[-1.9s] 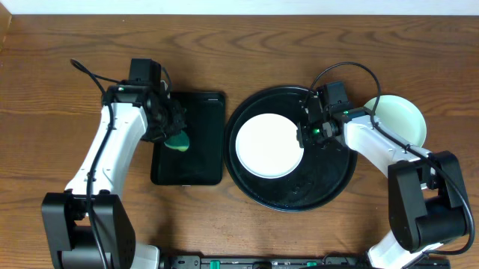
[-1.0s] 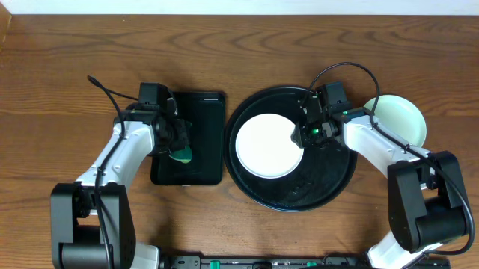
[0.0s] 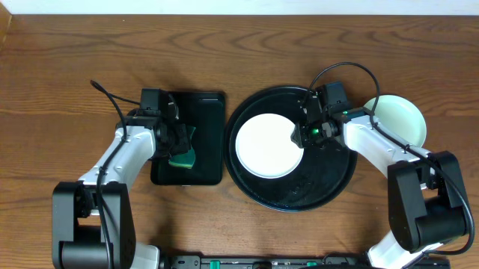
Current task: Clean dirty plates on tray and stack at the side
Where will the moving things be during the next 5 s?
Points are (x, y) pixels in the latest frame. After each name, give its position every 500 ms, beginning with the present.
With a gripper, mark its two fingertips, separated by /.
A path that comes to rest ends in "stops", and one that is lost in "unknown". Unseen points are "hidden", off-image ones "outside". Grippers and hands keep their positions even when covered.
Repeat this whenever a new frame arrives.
white plate: (269, 146) (269, 146) (269, 146) (270, 144) (271, 143) (273, 141) (277, 143) (279, 143) (284, 142) (282, 142) (265, 132)
robot's left gripper: (178, 146)/(185, 144) (170, 123)/(182, 121) (132, 121)/(160, 111) stops
robot's right gripper: (292, 138)/(300, 138) (292, 138)/(300, 138) (292, 140)/(297, 139) (296, 139)/(296, 139) (299, 138)/(299, 138) (303, 133)/(303, 133) (308, 135)/(308, 135) (310, 135)/(310, 135) (315, 134)/(315, 134) (313, 135)/(313, 135) (311, 136)/(311, 136)

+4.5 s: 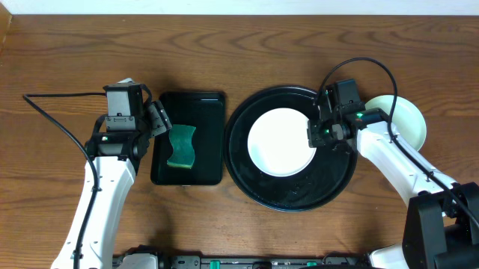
white plate: (282, 142) (265, 132) (249, 123) (230, 116) (210, 109) (198, 103) (195, 99) (197, 100) (196, 96) (196, 93) (191, 84)
robot's right gripper: (313, 135)/(313, 135) (311, 136)/(311, 136) (293, 122)/(293, 122) (261, 114)/(261, 114) (244, 110)/(244, 110) (234, 100)/(234, 100) (230, 90)/(230, 90) (230, 89)/(230, 89) (226, 80)/(226, 80) (223, 75)/(223, 75) (219, 65)/(219, 65)

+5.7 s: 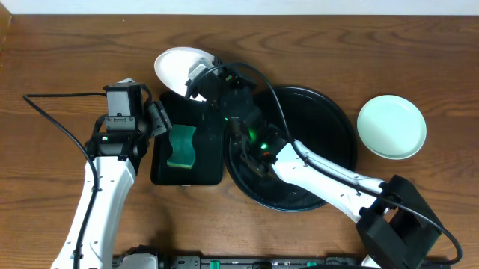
white plate: (186, 75) (185, 75) (186, 75) (187, 78) (194, 89) (203, 96) (209, 94) (210, 90) (257, 83) (322, 103) (384, 122)
robot's right gripper: (217, 59)/(217, 59) (215, 60)/(215, 60) (215, 60)/(215, 60) (215, 60)/(215, 60) (217, 68)/(217, 68) (229, 76)/(229, 76) (234, 78)/(234, 78) (236, 83)/(236, 83) (295, 86)/(295, 86) (370, 114)/(370, 114) (419, 145)/(419, 145)

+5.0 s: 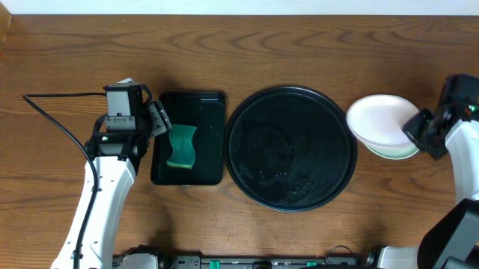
white plate: (383, 121) (393, 130) stops
robot's right gripper: (418, 142)/(418, 142) (420, 155)/(420, 155) (415, 148)/(420, 156) (383, 128)/(402, 144) (343, 126)/(364, 131) (338, 141)/(356, 144) (347, 152)/(355, 154) (352, 151)/(354, 152) stops

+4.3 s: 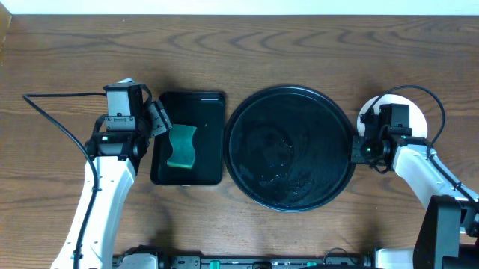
robot's right gripper: (353, 151)/(354, 151) (353, 151)/(353, 151) (353, 152)/(353, 152) (344, 151)/(359, 152) (337, 129)/(356, 124) (330, 132)/(362, 119) (330, 132)/(362, 119) (331, 131)/(363, 117) (341, 116)/(380, 100) (356, 117)/(404, 99) (366, 174)/(418, 157)

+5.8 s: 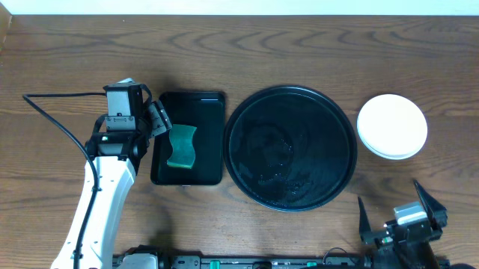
robot's right gripper: (360, 197)/(412, 182) (354, 171)/(408, 152) (363, 158)/(425, 145) (363, 148)/(415, 142) (352, 152)/(394, 150) stops

